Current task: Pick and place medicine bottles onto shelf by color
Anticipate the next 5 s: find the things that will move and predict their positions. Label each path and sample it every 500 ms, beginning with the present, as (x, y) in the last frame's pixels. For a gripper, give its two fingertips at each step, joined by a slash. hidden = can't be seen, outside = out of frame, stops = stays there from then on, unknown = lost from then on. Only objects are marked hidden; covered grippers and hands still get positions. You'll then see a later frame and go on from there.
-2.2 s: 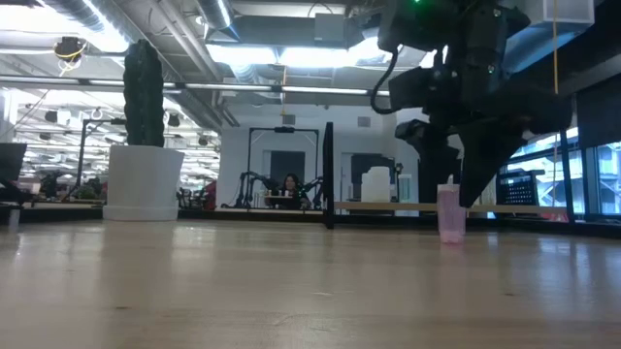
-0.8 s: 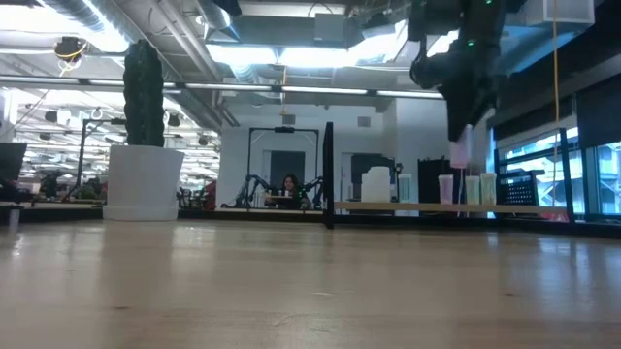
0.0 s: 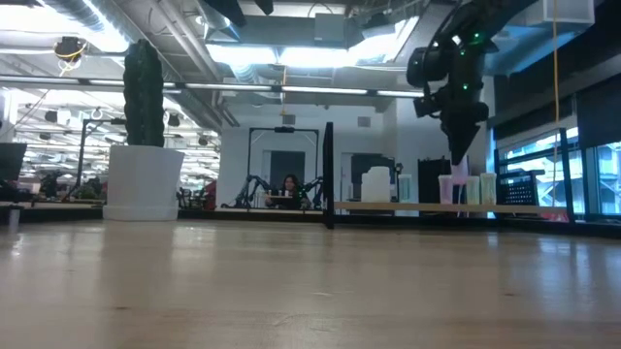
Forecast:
pink medicine bottle: (459, 170) (456, 182) (458, 183) (458, 183) (457, 183) (455, 183) (456, 185) stops
right gripper: (455, 166)/(462, 163) (452, 178)/(460, 174) (455, 179)/(461, 175) (455, 180)/(461, 176) (453, 180)/(460, 176) (452, 180)/(458, 176) (453, 183)/(459, 179) (454, 186)/(460, 181) stops

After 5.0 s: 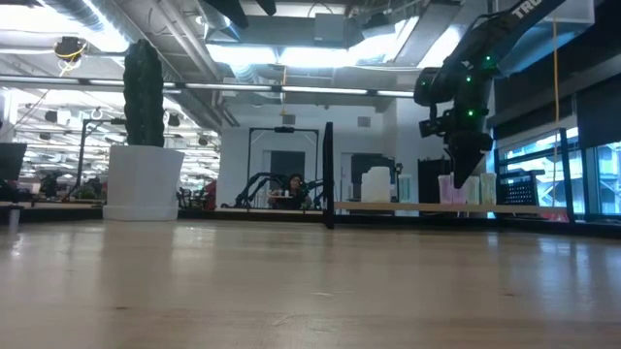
left gripper: (246, 29)/(273, 16) (242, 26)/(269, 13) (239, 22)/(265, 9) outside outside (28, 44)/(0, 41) (8, 123)/(0, 124) (0, 171)/(0, 172) (0, 188)/(0, 188) (1, 199)/(0, 199) (4, 211)/(0, 210)
right gripper: (457, 189)/(461, 181) (451, 152)/(457, 145) (446, 114)/(454, 108) (432, 52)/(455, 52) outside outside outside outside outside outside outside

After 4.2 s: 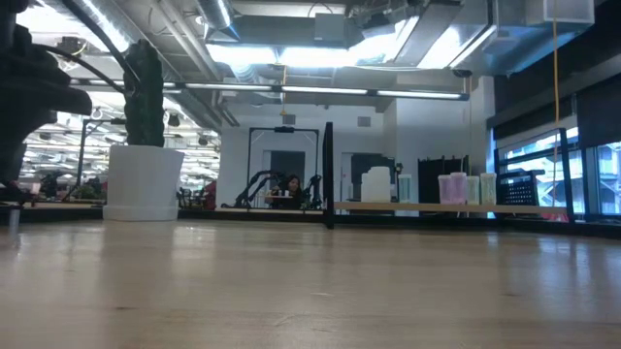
teal medicine bottle: hidden hidden hidden hidden hidden (46, 152) (185, 114) (276, 115) (310, 144) (307, 172) (307, 172)
left gripper: (0, 192)/(0, 192) (2, 204)/(0, 203) (5, 215)/(0, 214) (10, 220)/(0, 217) (26, 193)/(0, 188) (65, 155)/(34, 148) (198, 116)/(174, 115) (286, 112)/(272, 114) (321, 142)/(307, 140) (318, 169)/(305, 166) (318, 169)/(305, 166)
right gripper: outside outside outside outside outside (417, 16)/(395, 4) (434, 35)/(404, 16) (451, 36)/(420, 19) (457, 44)/(424, 35) stops

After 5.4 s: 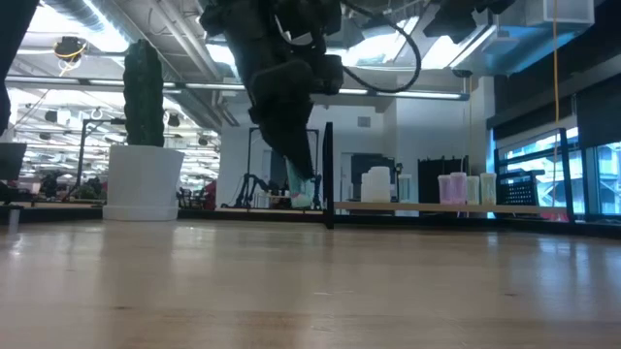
teal medicine bottle: (299, 182) (284, 200) (291, 200) (290, 206) (286, 210) stops
left gripper: (311, 180)/(297, 177) (301, 202)/(285, 198) (304, 201)/(289, 197) (306, 201)/(291, 197) (306, 188)/(296, 181) (305, 153)/(309, 143) (292, 82)/(297, 60) (255, 38)/(263, 17) (244, 33)/(257, 11) (242, 30)/(254, 6) (241, 28)/(252, 3)
right gripper: (457, 44)/(424, 35) (457, 44)/(424, 35) (457, 44)/(424, 35) (457, 44)/(424, 35) (457, 44)/(424, 35) (457, 44)/(424, 35) (457, 44)/(424, 35) (456, 43)/(423, 34) (442, 30)/(408, 14) (362, 75)/(359, 60) (309, 118)/(319, 105)

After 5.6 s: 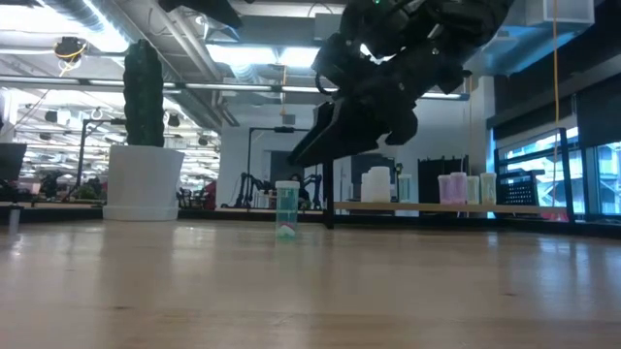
teal medicine bottle: (286, 210) (286, 210) (286, 210) (286, 210) (286, 210) (286, 210) (286, 210) (293, 200) (331, 155) (369, 110) (402, 104)
left gripper: (241, 28)/(252, 3) (239, 30)/(251, 6) (237, 31)/(250, 8) (235, 32)/(249, 9) (235, 34)/(247, 11) (235, 35)/(247, 11) (235, 35)/(247, 12) (235, 35)/(247, 12) (233, 37)/(245, 17) (232, 38)/(243, 21) (236, 44)/(250, 28)
right gripper: (294, 165)/(288, 160) (295, 180)/(287, 174) (291, 185)/(283, 178) (288, 196)/(286, 182) (281, 195)/(278, 181) (281, 194)/(278, 182) (279, 192)/(278, 183) (285, 181)/(287, 176) (322, 137)/(330, 135) (360, 93)/(373, 95) (392, 92)/(408, 93)

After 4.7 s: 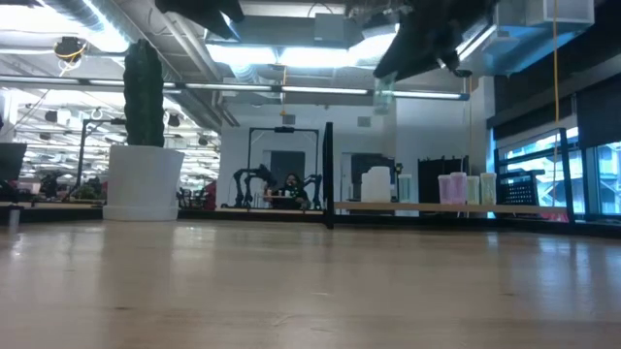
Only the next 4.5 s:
teal medicine bottle: (384, 92) (413, 112) (415, 134) (410, 157) (407, 167) (405, 174) (406, 182) (407, 186) stops
left gripper: (231, 39)/(242, 22) (240, 47)/(256, 31) (242, 50)/(259, 35) stops
right gripper: (375, 76)/(390, 79) (403, 102)/(419, 103) (405, 128)/(422, 127) (401, 154)/(418, 150) (398, 165)/(416, 160) (396, 169)/(415, 164) (396, 176)/(414, 171) (398, 180)/(415, 174) (397, 181)/(416, 174) (393, 182)/(417, 174)

